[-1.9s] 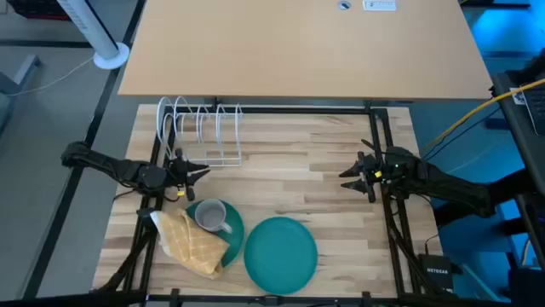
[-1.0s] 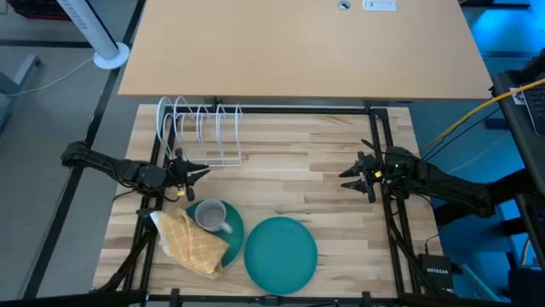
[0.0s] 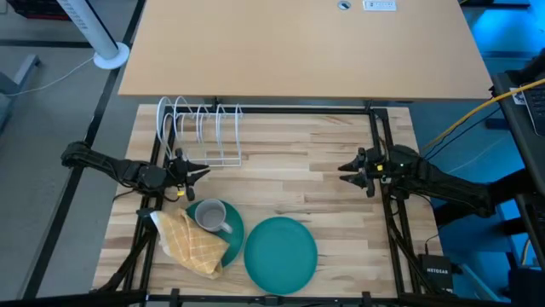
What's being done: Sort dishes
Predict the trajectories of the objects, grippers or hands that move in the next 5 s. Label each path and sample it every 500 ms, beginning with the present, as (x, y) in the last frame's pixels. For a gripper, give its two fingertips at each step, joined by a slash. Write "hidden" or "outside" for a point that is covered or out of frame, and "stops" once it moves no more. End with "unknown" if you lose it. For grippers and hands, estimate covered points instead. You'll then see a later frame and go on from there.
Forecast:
teal plate: (281, 255) (281, 255) (281, 255) (281, 255) (281, 255) (281, 255) (281, 255) (282, 255) (278, 254) (278, 244) (280, 241)
robot's right gripper: (339, 177)/(338, 169) (335, 169)/(334, 165) (315, 168)/(314, 165) (294, 199)/(294, 192) (277, 218)/(276, 208) (275, 220)/(274, 210) (275, 221)/(274, 214) (277, 218)/(277, 217) (270, 216)/(270, 215) (275, 203)/(275, 202) (277, 203)/(277, 202)

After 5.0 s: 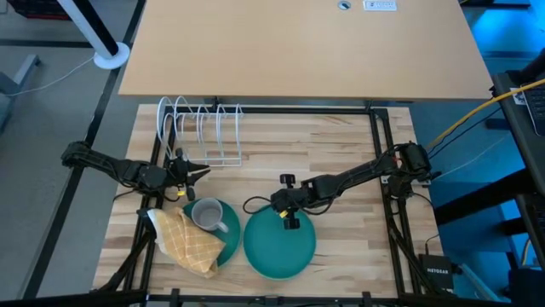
teal plate: (280, 241) (274, 239) (271, 225) (270, 188) (269, 158) (262, 163) (254, 151) stops
robot's right gripper: (277, 203)/(277, 202) (267, 199)/(267, 199) (264, 190)/(264, 190) (259, 170)/(259, 169) (255, 145)/(255, 145) (247, 150)/(247, 150) (240, 138)/(240, 138) stops

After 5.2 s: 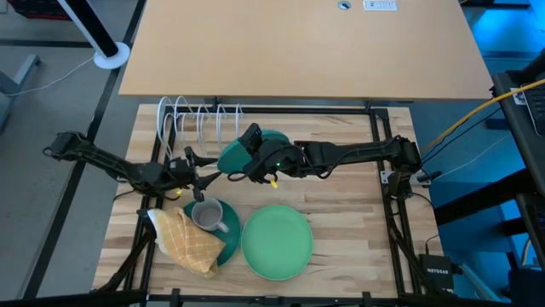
teal plate: (254, 152) (252, 153) (251, 156) (251, 162) (248, 163) (243, 160) (233, 140) (224, 114) (210, 97) (195, 84) (178, 72)
robot's left gripper: (219, 160)/(222, 172) (222, 152)/(226, 162) (222, 152)/(223, 155) (221, 151)/(222, 152) (221, 150)/(221, 151) (215, 142)/(215, 143) (202, 128)/(203, 128) (185, 106)/(185, 106) (168, 89)/(168, 89) (158, 80)/(158, 80) (141, 69)/(141, 69)
robot's right gripper: (240, 139)/(240, 139) (240, 139)/(240, 139) (242, 136)/(242, 135) (241, 138)/(241, 138) (242, 142)/(239, 136) (238, 139)/(238, 131) (257, 130)/(258, 123) (268, 128)/(271, 121) (280, 132)/(283, 125) (284, 132)/(287, 125) (285, 128)/(288, 120)

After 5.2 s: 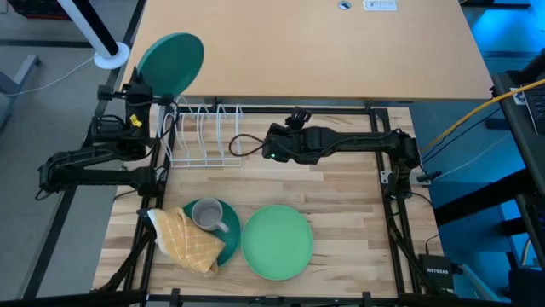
teal plate: (170, 67) (174, 68) (173, 65) (183, 69) (185, 76) (190, 87) (196, 98) (196, 103) stops
white wire dish rack: (200, 135) (200, 135) (200, 135) (202, 137) (204, 139) stops
robot's left gripper: (136, 67)/(136, 67) (143, 67)/(143, 67) (146, 67)/(146, 67) (160, 69)/(160, 69) (162, 77)/(162, 77) (168, 86)/(168, 86) (177, 93)/(177, 93) (178, 98)/(178, 98) stops
robot's right gripper: (283, 127)/(287, 119) (284, 130)/(288, 123) (281, 129)/(284, 122) (277, 130)/(280, 122) (276, 130)/(280, 122) (272, 133)/(276, 125) (268, 140)/(271, 132) (246, 154)/(248, 146) (241, 151)/(244, 144) (245, 134)/(250, 127) (248, 122)/(253, 116)

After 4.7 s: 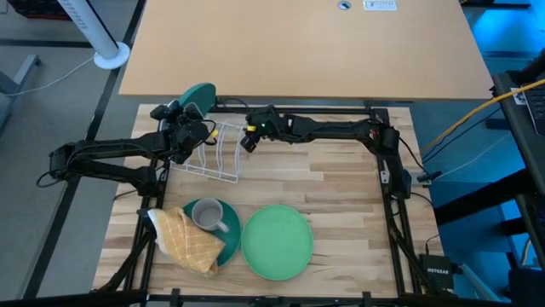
robot's left gripper: (176, 100)/(176, 100) (177, 101)/(178, 101) (182, 104)/(183, 104) (181, 105)/(181, 105) (180, 105)/(181, 105) (180, 105)/(181, 105) (182, 106)/(182, 106) (187, 108)/(188, 109) (188, 112)/(191, 113) (189, 116)/(192, 117) (187, 120)/(191, 122)
robot's right gripper: (244, 128)/(249, 122) (249, 117)/(255, 112) (249, 115)/(254, 110) (260, 117)/(265, 111) (250, 140)/(254, 133) (249, 130)/(253, 124) (250, 114)/(256, 108) stops

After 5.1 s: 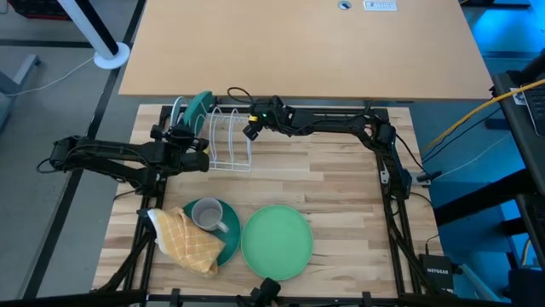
teal plate: (197, 115) (195, 114) (194, 116) (194, 119) (193, 121) (192, 124) (191, 128) (188, 126) (185, 125) stops
robot's left gripper: (187, 121)/(190, 123) (186, 125)/(192, 128) (186, 131)/(194, 134) (187, 136)/(194, 139) (186, 136)/(193, 140) (185, 135)/(191, 139) (187, 139)/(193, 144) (190, 147)/(196, 152) (197, 144)/(201, 149) (210, 140)/(214, 146) (224, 162)/(227, 169)
robot's right gripper: (250, 116)/(255, 110) (250, 115)/(255, 110) (251, 115)/(256, 109) (251, 116)/(257, 110) (251, 116)/(257, 110) (251, 116)/(257, 110) (251, 116)/(257, 111) (252, 117)/(257, 112) (249, 113)/(254, 107) (249, 124)/(252, 117) (276, 170)/(277, 161)

